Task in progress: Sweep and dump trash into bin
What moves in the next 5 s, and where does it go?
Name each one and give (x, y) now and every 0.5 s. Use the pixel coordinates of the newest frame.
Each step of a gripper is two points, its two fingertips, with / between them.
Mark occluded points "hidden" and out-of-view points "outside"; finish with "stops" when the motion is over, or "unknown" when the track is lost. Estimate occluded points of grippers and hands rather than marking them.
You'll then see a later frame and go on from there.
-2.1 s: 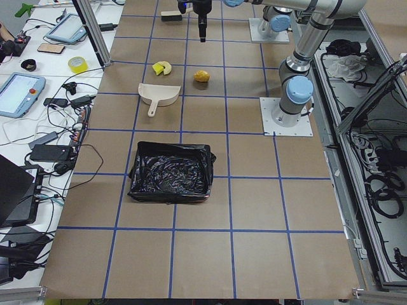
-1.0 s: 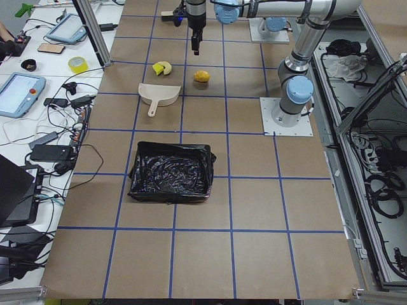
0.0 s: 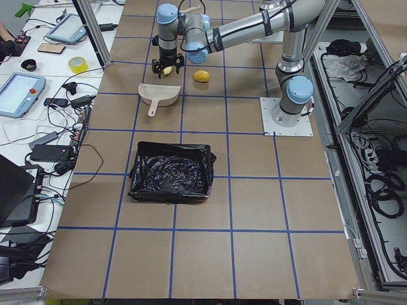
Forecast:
hand brush with black bristles: (176, 15) (176, 15) (176, 15) (174, 16) (173, 16) (171, 20) (170, 32) (168, 42) (168, 50) (168, 55) hidden
robot's left gripper: (160, 79)/(176, 74) (151, 86)/(169, 85) (148, 94)/(165, 92) (150, 102)/(167, 99) (149, 105)/(165, 103) (150, 103)/(166, 102) (152, 103)/(168, 103) (149, 102)/(165, 102) (150, 105)/(166, 104) (153, 105)/(164, 105) (158, 105)/(159, 105)
robot's right gripper: (190, 3)/outside (193, 12)/(191, 6) (192, 15)/(191, 10) (192, 14)/(192, 12) (190, 11)/(190, 9) (187, 20)/(187, 18) (186, 33)/(186, 30) (184, 45)/(185, 42) (184, 55)/(184, 52) (185, 60)/(185, 57) (184, 69)/(185, 67)

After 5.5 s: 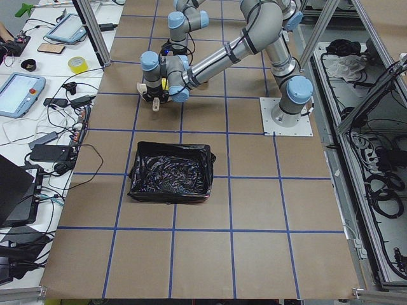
beige dustpan: (157, 93) (158, 97) (161, 100) (175, 98) (190, 95) (193, 95) (193, 96) (193, 96) (192, 96) (192, 96) (188, 96)
hand brush with black bristles: hidden hidden (164, 56) (179, 56) (194, 55) hidden hidden hidden hidden (191, 72) (189, 62)
yellow sponge piece: (163, 83) (166, 89) (170, 95) (185, 93) (200, 91) (202, 91) (203, 91) (203, 91) hidden hidden hidden
orange-yellow potato-shaped lump: (202, 76) hidden hidden hidden (202, 76) (202, 77) (202, 78) (199, 80) (191, 84) (183, 88) (175, 91)
robot's left gripper: (157, 104)/(159, 104) (156, 105)/(158, 105) (161, 111)/(162, 111) (177, 110)/(178, 110) (191, 106)/(193, 106) (192, 107)/(194, 107) (192, 108)/(194, 108) (193, 108)/(194, 108) (193, 108)/(194, 108) (192, 108)/(193, 108) (189, 107)/(191, 107)
robot's right gripper: (183, 79)/(184, 76) (183, 82)/(184, 80) (181, 62)/(183, 59) (192, 48)/(193, 45) (210, 55)/(211, 52) (215, 62)/(216, 60) (216, 68)/(217, 65) (217, 72)/(218, 69) (212, 82)/(213, 79) (209, 84)/(211, 82) (208, 72)/(209, 69)

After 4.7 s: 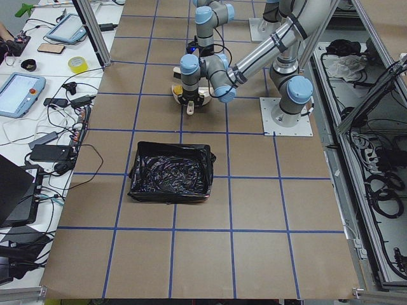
beige dustpan: (191, 96) (185, 97) (179, 99) (182, 126) (185, 153) (188, 179) (186, 186) (178, 176) (170, 165) (162, 145) (153, 114)
hand brush with black bristles: (191, 72) (188, 55) (184, 38) (180, 28) (177, 18) (173, 8) (173, 11) (173, 12) stops
orange-yellow potato-shaped lump: (179, 90) (172, 91) (166, 93) (169, 122) (172, 151) (175, 180) (166, 170) hidden hidden hidden hidden
robot's left gripper: (191, 108)/(193, 108) (187, 107)/(188, 108) (178, 111)/(180, 111) (179, 127)/(181, 126) (194, 161)/(196, 160) (200, 194)/(202, 193) (192, 200)/(194, 200) (181, 193)/(184, 192) (165, 182)/(168, 182) (150, 145)/(152, 146) (143, 111)/(145, 111)
robot's right gripper: (208, 81)/(210, 79) (207, 62)/(208, 60) (200, 35)/(200, 32) (191, 16)/(192, 13) (188, 9)/(188, 7) (188, 10)/(188, 7) (188, 12)/(188, 10) (188, 13)/(188, 11) stops

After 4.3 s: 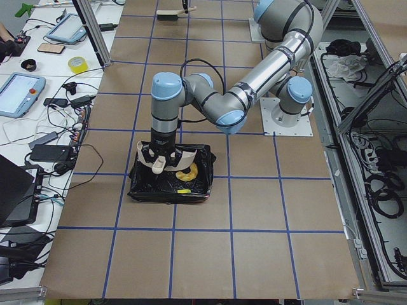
beige dustpan: (165, 158) (156, 127) (148, 96) (148, 91) (150, 93) (153, 95) (155, 93) (156, 90) stops
robot's left gripper: (158, 165)/(160, 166) (144, 120)/(146, 121) (145, 105)/(147, 106) (150, 106)/(152, 107) (152, 109)/(154, 109) (151, 108)/(157, 109) (152, 89)/(163, 89) (158, 79)/(170, 77) (167, 71)/(177, 64) (186, 63)/(192, 54) (195, 58)/(197, 48)
robot's right gripper: (187, 15)/(187, 13) (187, 15)/(187, 12) (186, 14)/(186, 9) outside outside outside outside stops

